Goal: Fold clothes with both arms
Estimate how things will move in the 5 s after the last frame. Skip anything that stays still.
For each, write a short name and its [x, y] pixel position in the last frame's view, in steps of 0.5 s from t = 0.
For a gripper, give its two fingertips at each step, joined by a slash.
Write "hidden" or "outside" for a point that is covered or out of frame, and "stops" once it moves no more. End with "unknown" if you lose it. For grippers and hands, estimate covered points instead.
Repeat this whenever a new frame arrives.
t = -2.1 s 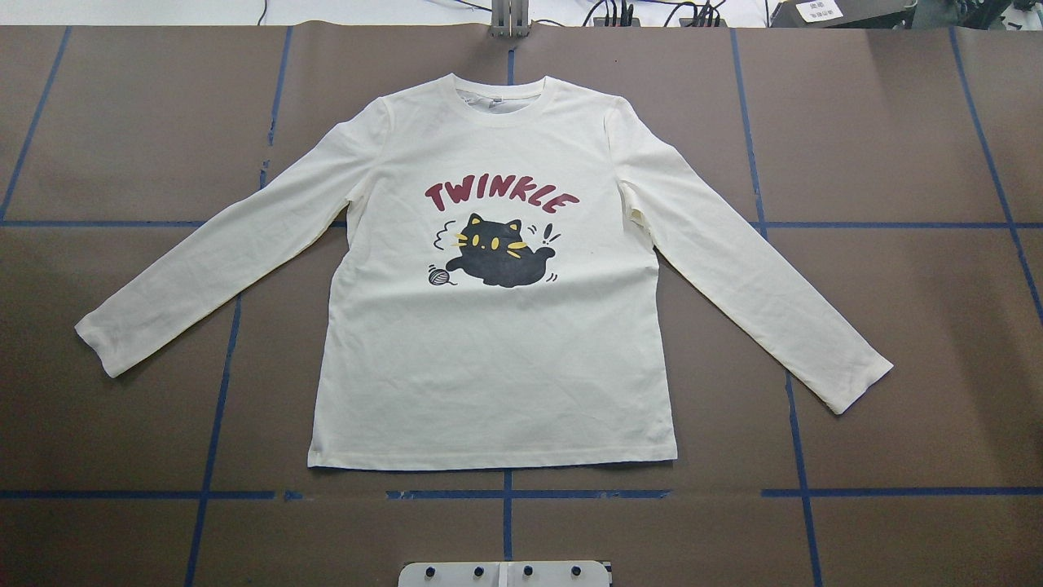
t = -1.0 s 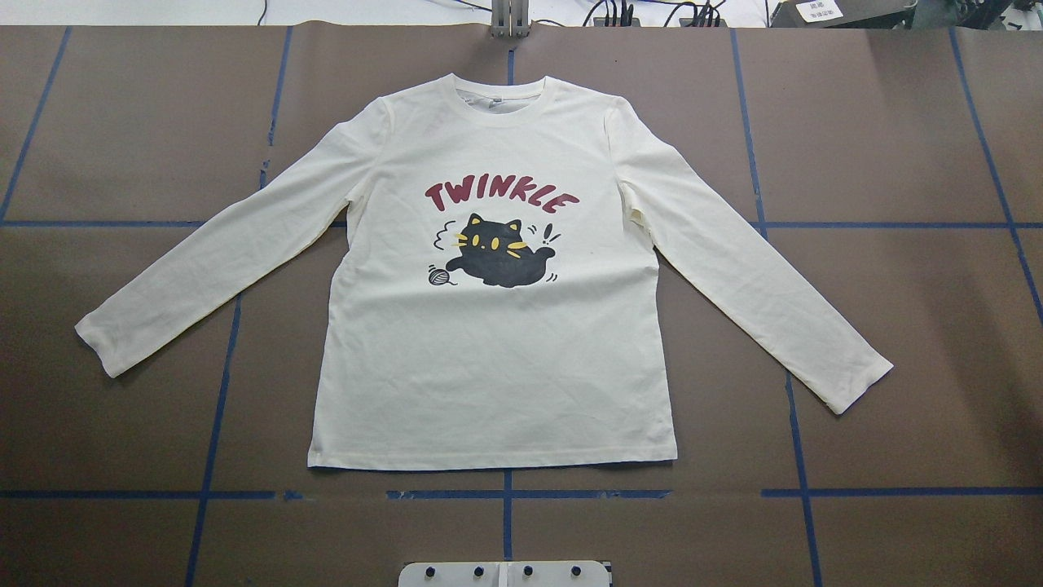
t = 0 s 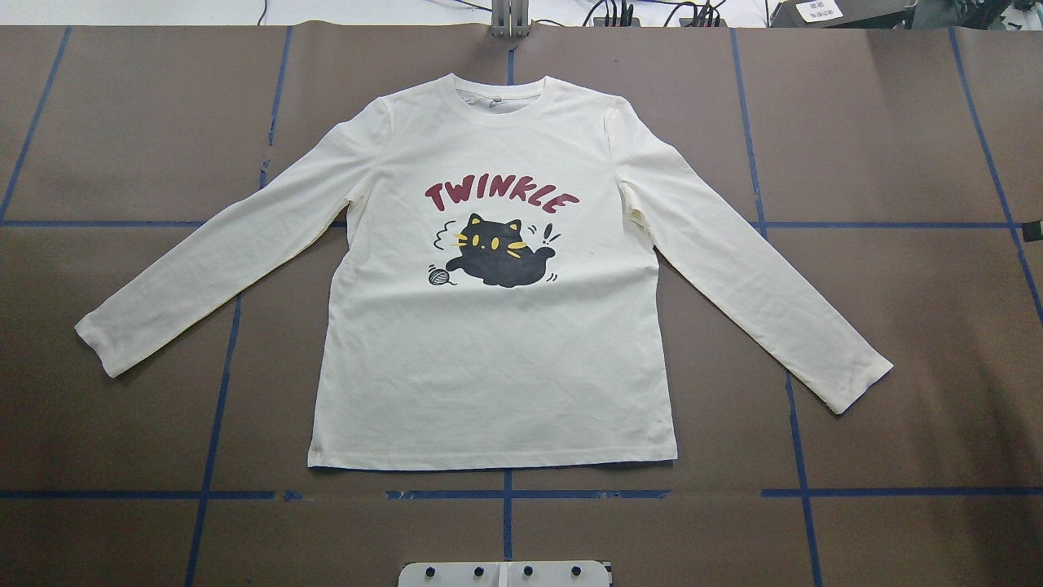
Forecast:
white long-sleeve shirt: [492, 279] [492, 279] [492, 279] [492, 279] [492, 279] [492, 279] [492, 279] [486, 277] [479, 274] [470, 274] [465, 276]
robot's right gripper: [1022, 236]/outside [932, 315]/[974, 320] [880, 358]/[914, 363] [875, 366]/[906, 370] [866, 362]/[893, 365] [873, 358]/[883, 359] [873, 345]/[874, 345] [816, 253]/[817, 253] [719, 139]/[720, 140] [586, 49]/[587, 49] [462, 122]/[463, 122]

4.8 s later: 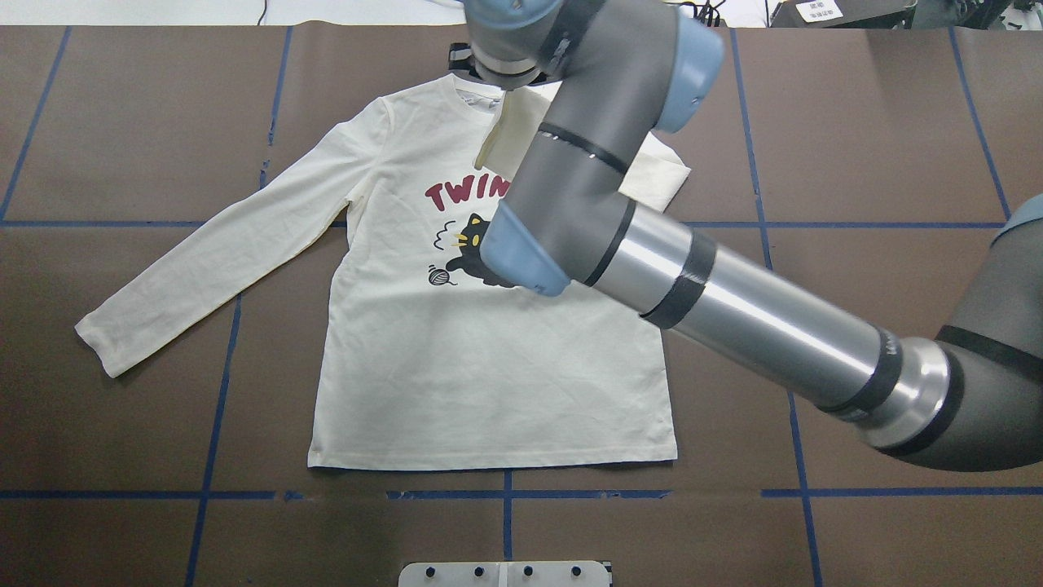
robot's left gripper: outside outside outside outside outside outside outside/[22, 287] [52, 326]/[104, 356] [74, 350]/[120, 380] [93, 351]/[134, 378] [109, 361]/[123, 369]
robot's right gripper: [506, 84]/[506, 84] [408, 141]/[409, 141] [358, 127]/[370, 131] [328, 86]/[387, 107] [453, 61]/[521, 75] [672, 76]/[741, 72] [888, 136]/[952, 121] [992, 184]/outside [1004, 188]/outside stops

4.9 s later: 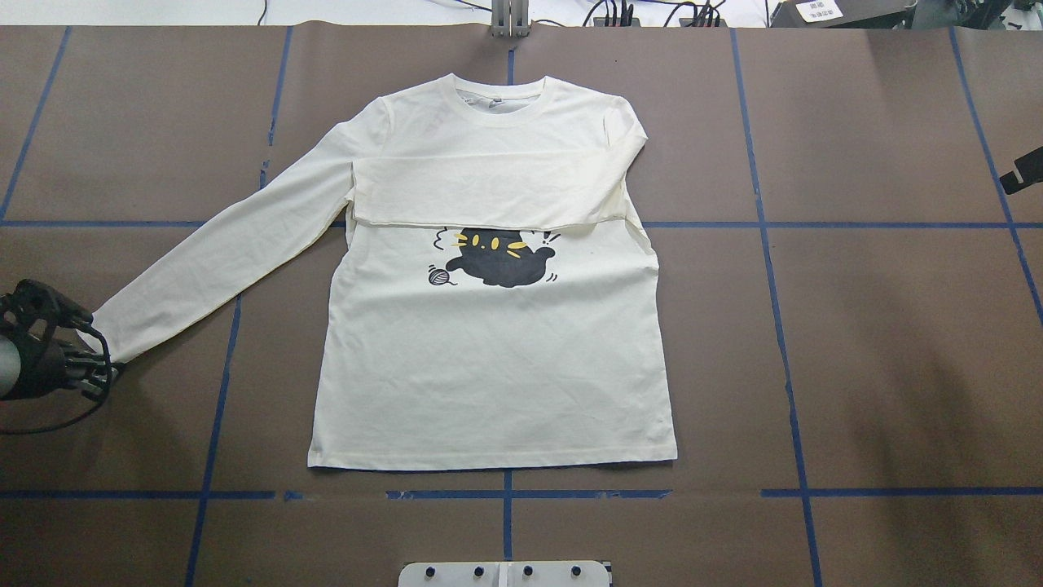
white long-sleeve shirt: [460, 280] [465, 279] [470, 277] [482, 277] [492, 277] stops
robot's left gripper: [106, 359]/[126, 372] [119, 348]/[120, 349] [162, 218]/[164, 218] [255, 85]/[257, 85] [435, 35]/[437, 35] [540, 146]/[541, 146] [574, 183]/[576, 183] [596, 180]/[599, 181] [577, 164]/[631, 177] [471, 102]/[531, 125] [320, 45]/[374, 81]
robot's right gripper: [1005, 186]/outside [1005, 187]/outside [1008, 189]/outside [1013, 188]/outside [1016, 187]/outside [1019, 185]/outside [1019, 185]/outside [1019, 184]/outside [1007, 170]/outside [880, 146]/[943, 130] [690, 140]/[755, 131]

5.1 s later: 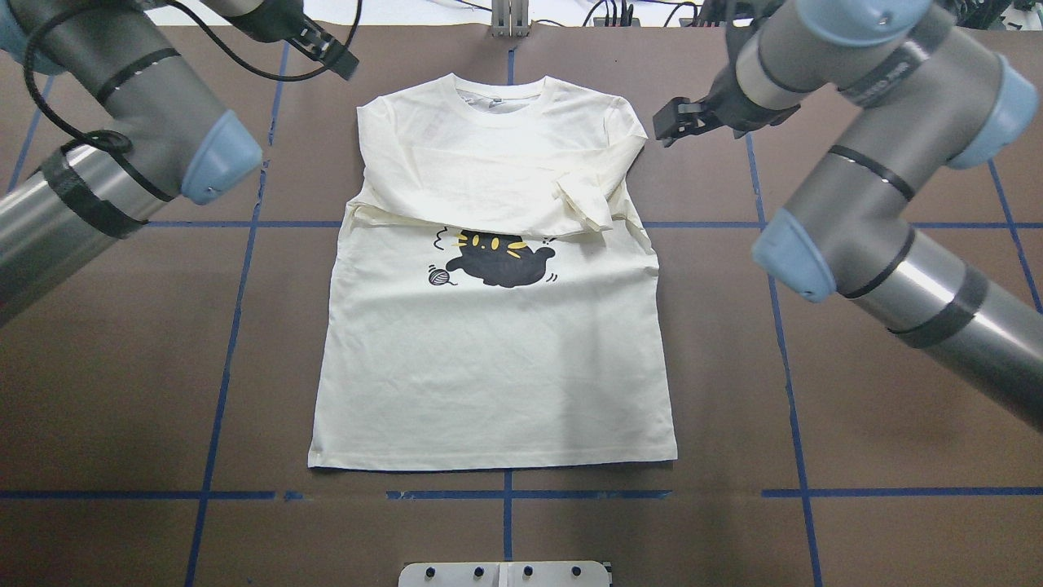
robot's left gripper: [302, 38]/[354, 76] [201, 8]/[248, 53] [191, 8]/[239, 52] [194, 9]/[243, 51] [196, 15]/[246, 55] [205, 15]/[256, 53] [214, 53]/[266, 87] [260, 171]/[317, 189] [287, 301]/[347, 304] [308, 397]/[348, 392] [303, 424]/[342, 420]
robot's right gripper: [670, 141]/[735, 132] [555, 152]/[616, 142] [529, 175]/[585, 159] [552, 194]/[603, 172] [588, 199]/[634, 170] [662, 166]/[709, 128] [643, 159]/[698, 127] [647, 218]/[714, 210] [674, 321]/[741, 335] [672, 378]/[735, 398] [672, 380]/[734, 401]

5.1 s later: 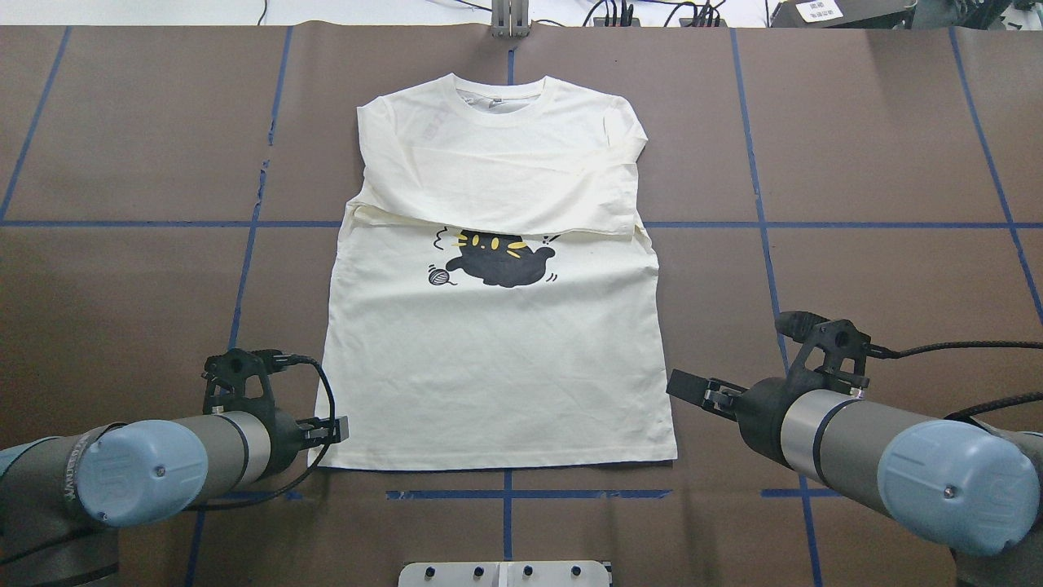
robot's left gripper: [302, 427]/[342, 423] [302, 439]/[338, 436] [304, 446]/[338, 444] [309, 452]/[336, 450] [323, 451]/[324, 451] [331, 450]/[332, 450] [342, 448]/[343, 448] stops
robot's right gripper: [672, 380]/[734, 401] [672, 381]/[734, 401] [670, 381]/[733, 401] [670, 381]/[732, 401] [669, 382]/[731, 402] [671, 407]/[716, 426] [664, 436]/[693, 448] [657, 443]/[689, 456] stops

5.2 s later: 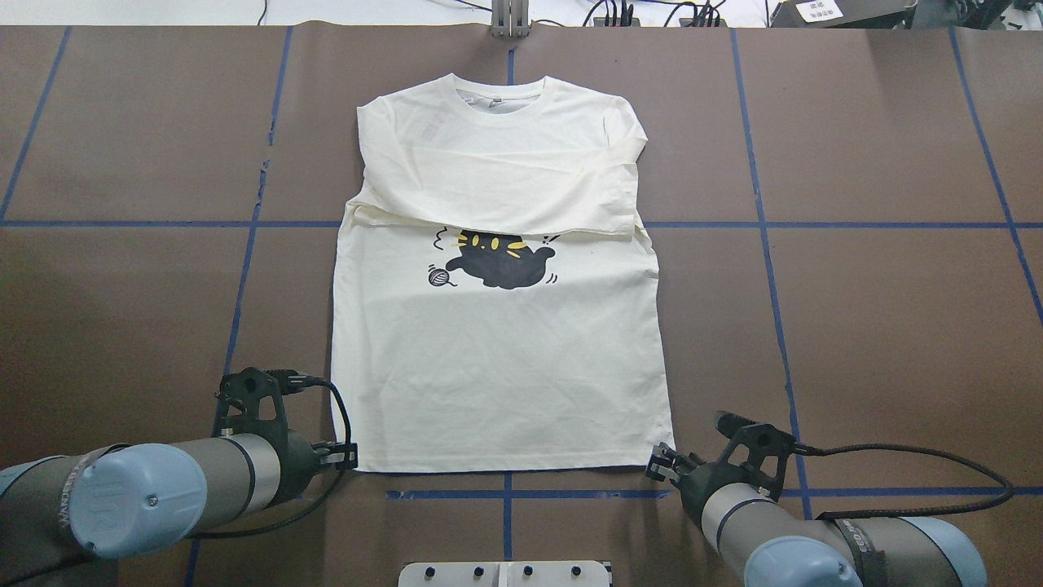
white long-sleeve shirt: [499, 282] [499, 282] [500, 286] [501, 284] [503, 277] [505, 269] [504, 260] stops
robot's left gripper: [342, 448]/[343, 448] [343, 447]/[344, 447] [340, 458]/[342, 458] [307, 476]/[309, 476] [306, 387]/[307, 387] [297, 246]/[299, 247] [324, 202]/[326, 202] [341, 197]/[342, 197] [344, 200]/[345, 200] [334, 195]/[370, 201] [313, 260]/[371, 270]
robot's right gripper: [661, 451]/[684, 459] [670, 453]/[670, 453] [680, 437]/[680, 437] [744, 452]/[744, 452] [731, 386]/[731, 387] [717, 263]/[718, 263] [690, 194]/[690, 194] [667, 189]/[668, 189] [656, 197]/[657, 197] [639, 190]/[672, 196] [649, 172]/[710, 178]

